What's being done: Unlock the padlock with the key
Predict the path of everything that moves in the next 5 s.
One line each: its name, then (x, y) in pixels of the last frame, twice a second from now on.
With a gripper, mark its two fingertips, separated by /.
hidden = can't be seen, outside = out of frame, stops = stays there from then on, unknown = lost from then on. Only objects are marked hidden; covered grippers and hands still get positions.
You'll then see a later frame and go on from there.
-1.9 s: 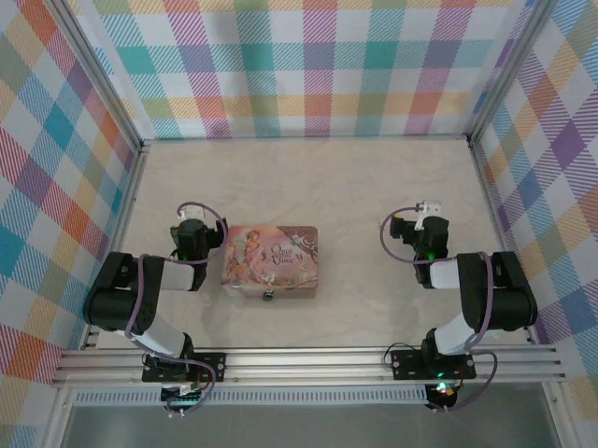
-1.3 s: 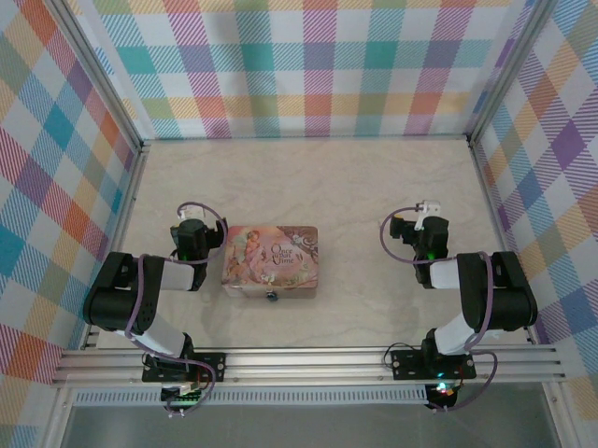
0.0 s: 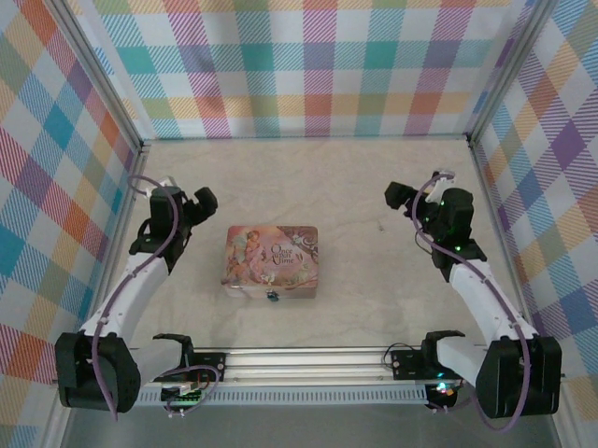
pink illustrated tin box: (271, 261) (271, 261) (281, 259) (303, 241) (313, 229) stops
small blue padlock: (273, 296) (268, 295) (279, 292) (305, 273) (314, 260) (315, 256) (313, 256) (313, 257) hidden hidden hidden
robot's left gripper: (176, 212)/(204, 195) (209, 256)/(232, 238) (238, 263)/(261, 248) (261, 251)/(286, 238) (272, 232)/(297, 219) (271, 228)/(298, 215) (264, 223)/(292, 212) (267, 232)/(295, 223) (286, 253)/(316, 250) stops
robot's right gripper: (392, 184)/(419, 192) (355, 226)/(371, 236) (322, 256)/(339, 264) (329, 245)/(347, 253) (336, 218)/(354, 227) (336, 218)/(354, 227) (340, 214)/(360, 224) (373, 207)/(390, 214) (375, 221)/(388, 224) (376, 227)/(385, 229) (379, 225)/(379, 226)

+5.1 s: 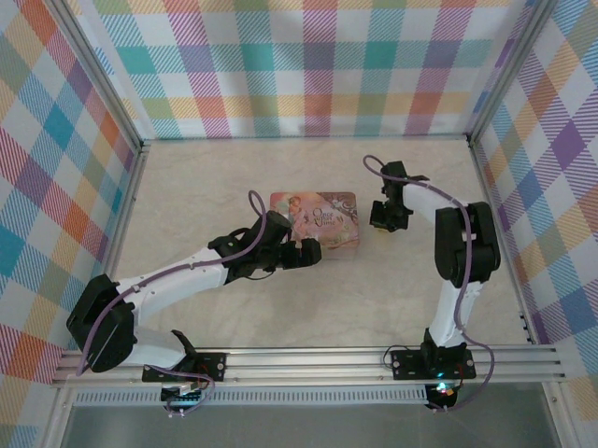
small silver key: hidden (374, 190) (349, 192) (340, 198) (335, 202) (332, 203) (330, 205) (328, 211) (328, 208) hidden hidden
robot's left gripper: (286, 258)/(316, 253) (284, 236)/(314, 229) (291, 203)/(314, 196) (316, 202)/(336, 196) (325, 199)/(337, 195) (332, 196)/(332, 195) (327, 200)/(327, 200) (325, 203)/(325, 203) (328, 199)/(328, 199) (327, 196)/(328, 196) (318, 196)/(328, 194)
robot's right gripper: (380, 226)/(380, 227) (375, 197)/(376, 197) (355, 197)/(355, 197) (341, 205)/(342, 205) (338, 208)/(338, 207) (337, 209)/(338, 209) (336, 213)/(349, 205) (333, 201)/(338, 201) (331, 200)/(332, 200) (330, 202)/(330, 202) (330, 206)/(330, 206)

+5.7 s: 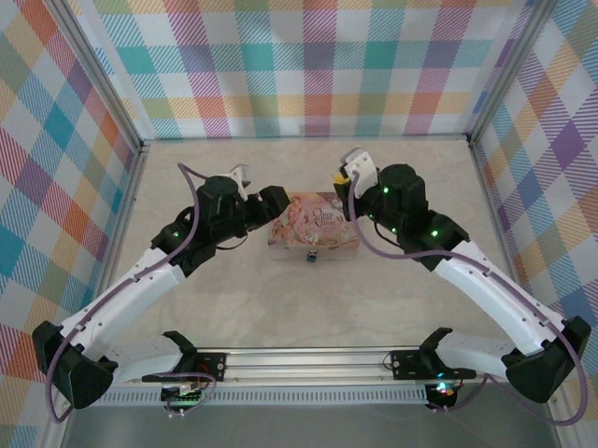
small silver key: hidden hidden hidden (317, 158) (316, 161) (309, 175) (302, 200) (310, 206) (321, 207) stops
robot's left gripper: (271, 205)/(286, 195) (271, 174)/(286, 162) (300, 158)/(313, 144) (313, 157)/(321, 148) (319, 154)/(319, 153) (306, 165)/(306, 165) (301, 194)/(301, 194) (313, 198)/(313, 198) (321, 197)/(321, 197) stops
robot's right gripper: (336, 179)/(337, 178) (326, 163)/(326, 163) (323, 160)/(324, 159) (319, 162)/(320, 161) (318, 162)/(319, 162) (324, 179)/(343, 165) (337, 202)/(363, 193) (326, 211)/(330, 213) (326, 204)/(326, 206) stops

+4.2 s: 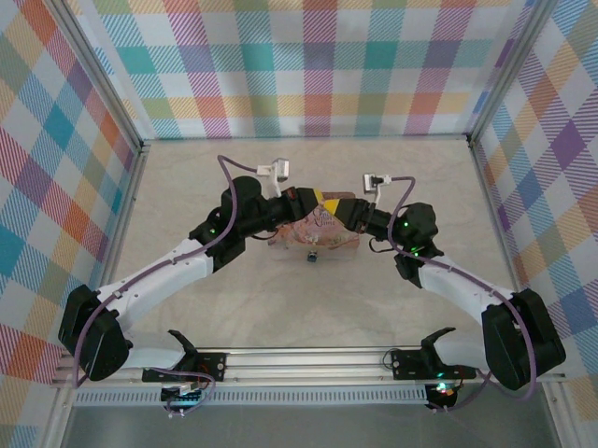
small silver key: (321, 205) (321, 205) (321, 205) (322, 206) (329, 205) (338, 203) (361, 205) (377, 207) hidden hidden hidden
robot's left gripper: (322, 195)/(322, 195) (323, 195)/(323, 195) (321, 195)/(321, 195) (322, 196)/(322, 196) (320, 199)/(327, 197) (287, 202)/(305, 197) (247, 219)/(274, 205) (270, 201)/(294, 186) (280, 203)/(303, 190) (277, 223)/(302, 215) (296, 259)/(322, 262)
robot's right gripper: (326, 203)/(326, 204) (325, 203)/(325, 204) (325, 203)/(325, 203) (326, 204)/(326, 204) (328, 207)/(328, 207) (339, 208)/(339, 208) (370, 205)/(370, 205) (382, 211)/(382, 211) (387, 210)/(387, 210) (382, 196)/(382, 196) (370, 199)/(371, 199)

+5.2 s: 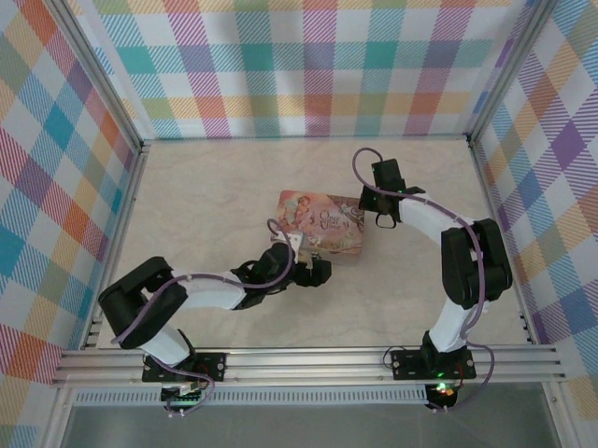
pink illustrated tin box: (319, 227) (318, 226) (317, 224) (315, 222) (315, 221) (317, 218) (316, 217) (315, 217) (315, 217) (313, 216) (306, 215)
small blue padlock: (315, 257) (315, 256) (321, 253) (315, 250) (311, 249) (311, 246) (312, 246) (313, 248) (311, 246) (308, 245) (303, 245)
robot's left gripper: (302, 259)/(328, 264) (309, 258)/(335, 268) (321, 258)/(337, 266) (315, 254)/(327, 257) (306, 251)/(320, 255) (310, 248)/(327, 253) (312, 251)/(327, 255) (312, 253)/(326, 258) (313, 248)/(327, 252) (312, 249)/(324, 251) (309, 249)/(321, 251)
robot's right gripper: (369, 199)/(370, 199) (368, 198)/(369, 198) (368, 198)/(368, 198) (366, 199)/(367, 199) (365, 201)/(366, 201) (366, 201)/(367, 201) (365, 201)/(366, 201) (365, 201)/(365, 201) (365, 201)/(365, 202) (364, 202)/(365, 202) (351, 195)/(351, 195)

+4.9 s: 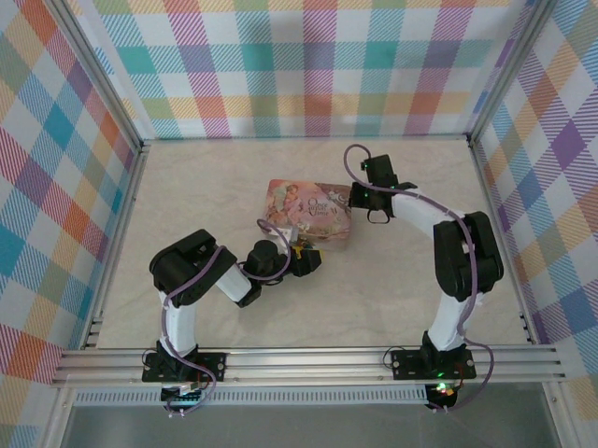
pink illustrated tin box: (307, 215) (301, 216) (300, 216) (300, 216) (298, 216) (295, 217) (291, 217) (289, 218) stops
robot's left gripper: (310, 249)/(321, 252) (302, 248)/(313, 249) (303, 250)/(309, 251) (299, 251)/(307, 252) (303, 248)/(312, 248) (298, 250)/(305, 250) (293, 251)/(299, 251) (293, 251)/(295, 251) (289, 252)/(291, 252) (288, 256)/(289, 256) (293, 256)/(294, 256)
robot's right gripper: (355, 196)/(355, 196) (346, 195)/(347, 195) (346, 196)/(346, 196) (346, 198)/(347, 198) (346, 199)/(346, 199) (341, 202)/(341, 202) (339, 203)/(339, 203) (338, 202)/(338, 202) (336, 203)/(337, 203) (333, 200)/(333, 200) (322, 191)/(322, 191)

